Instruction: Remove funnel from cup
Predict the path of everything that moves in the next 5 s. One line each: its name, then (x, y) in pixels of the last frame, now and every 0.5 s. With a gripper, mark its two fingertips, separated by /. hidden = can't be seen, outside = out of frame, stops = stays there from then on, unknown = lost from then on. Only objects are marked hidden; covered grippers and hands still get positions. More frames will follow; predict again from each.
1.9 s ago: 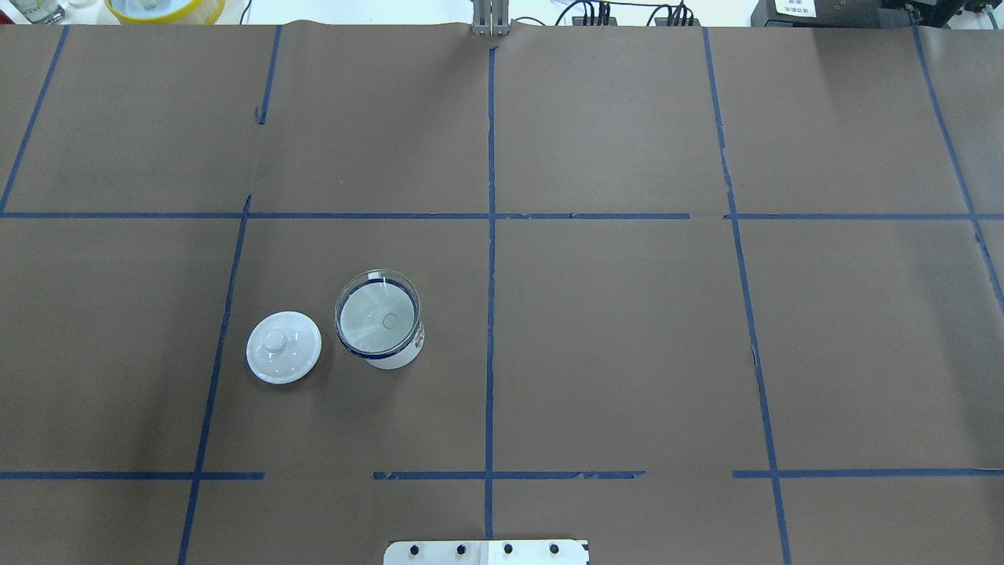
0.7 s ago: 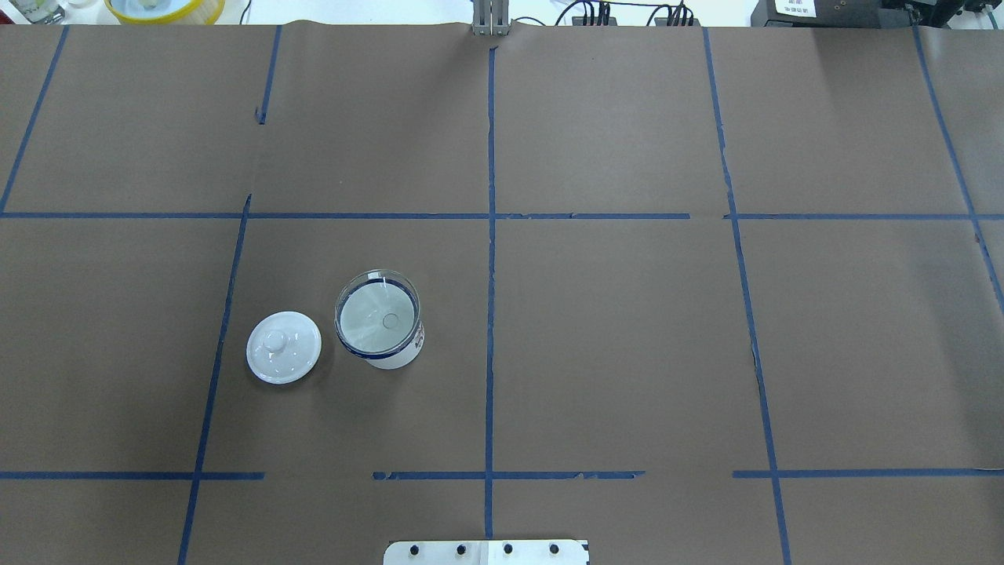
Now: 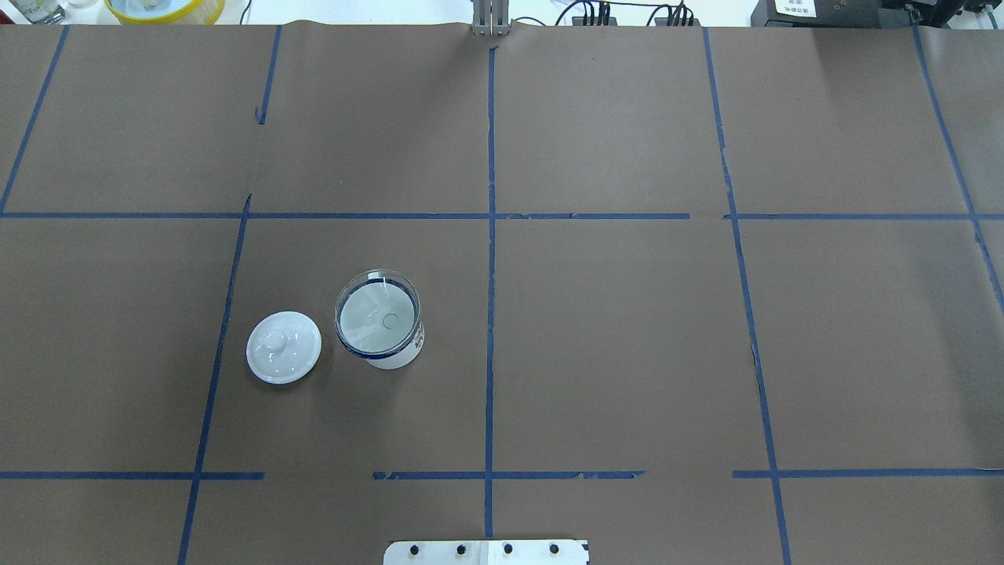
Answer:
clear glass funnel: (378, 314) (378, 314) (378, 314) (378, 314) (378, 314) (378, 314) (378, 314) (373, 303) (346, 274) (318, 245) (300, 174)
robot's left gripper: outside outside (133, 162)/(198, 138) (291, 209)/(358, 179) (350, 259)/(414, 234) (374, 280)/(434, 259) (389, 288)/(431, 274) (410, 284)/(413, 283) (401, 287)/(404, 286) (370, 246)/(373, 245) (325, 140)/(328, 138)

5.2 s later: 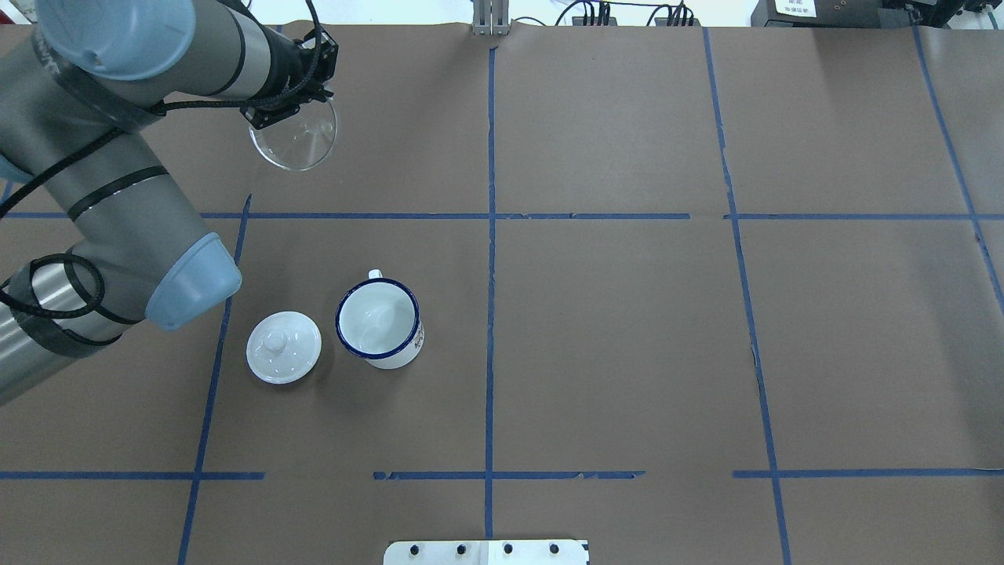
clear glass funnel: (293, 130) (295, 95) (299, 103) (303, 110) (309, 116) stops
robot's left gripper: (322, 96)/(324, 94) (303, 55)/(304, 53) (291, 62)/(292, 60) (311, 80)/(312, 78) (311, 100)/(324, 73) (301, 96)/(334, 53) (238, 137)/(296, 103) (200, 262)/(266, 241) (236, 332)/(299, 318) (255, 333)/(310, 323) (246, 337)/(300, 329)

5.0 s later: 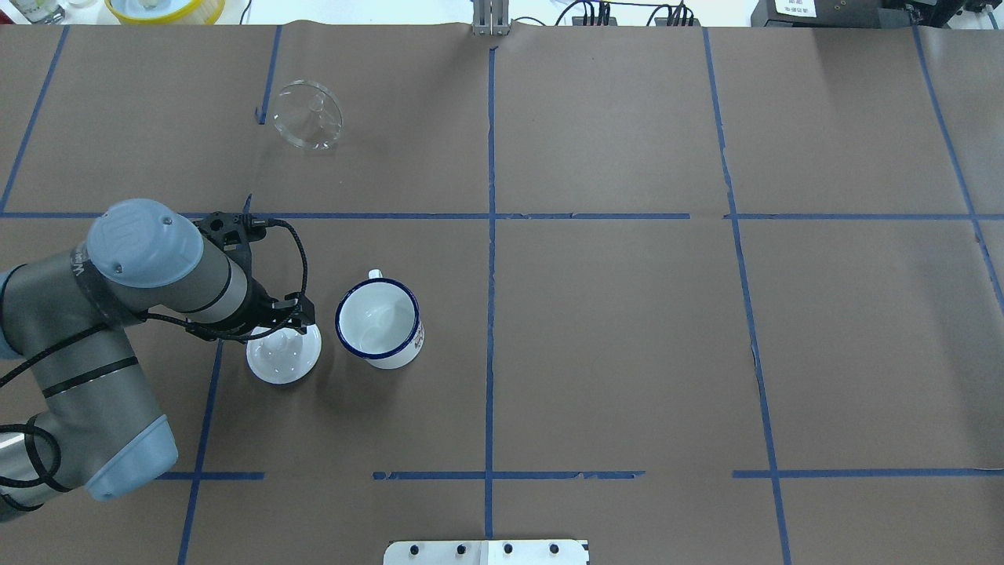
white lid with knob: (284, 347) (284, 347) (284, 347) (284, 347) (285, 347) (288, 346) (305, 341) (325, 336) (346, 330) (361, 323) (374, 315)
robot's left gripper: (247, 336)/(301, 329) (242, 339)/(296, 332) (246, 340)/(299, 332) (252, 343)/(298, 336) (260, 347)/(298, 341) (264, 347)/(297, 342) (267, 343)/(290, 340) (252, 346)/(278, 342) (314, 333)/(343, 325) (355, 317)/(381, 308) (357, 315)/(382, 307)

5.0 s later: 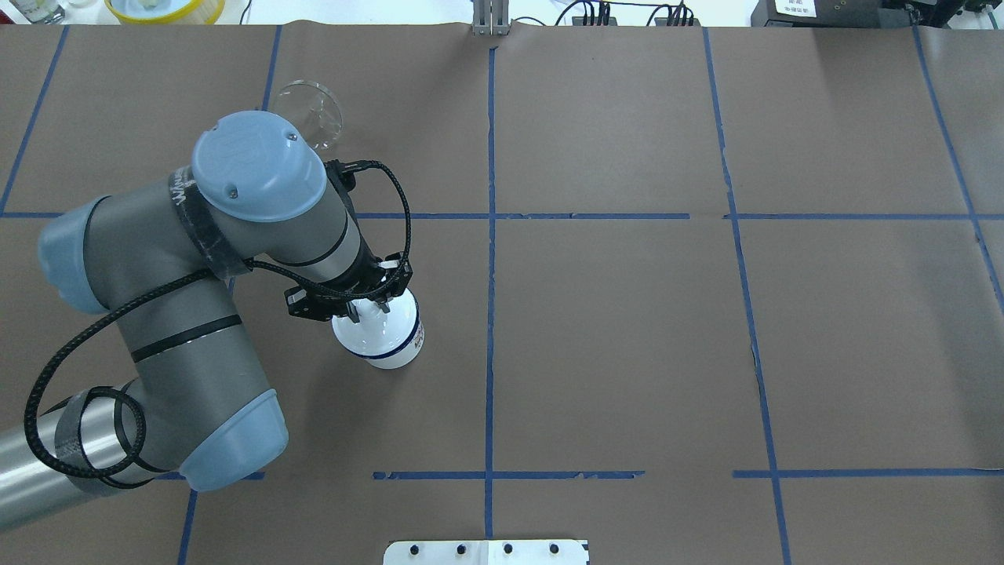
robot's left gripper: (357, 315)/(382, 307) (358, 315)/(383, 307) (361, 313)/(385, 304) (360, 312)/(384, 304) (358, 313)/(382, 305) (358, 313)/(383, 304) (338, 310)/(395, 291) (218, 229)/(291, 217) outside outside outside

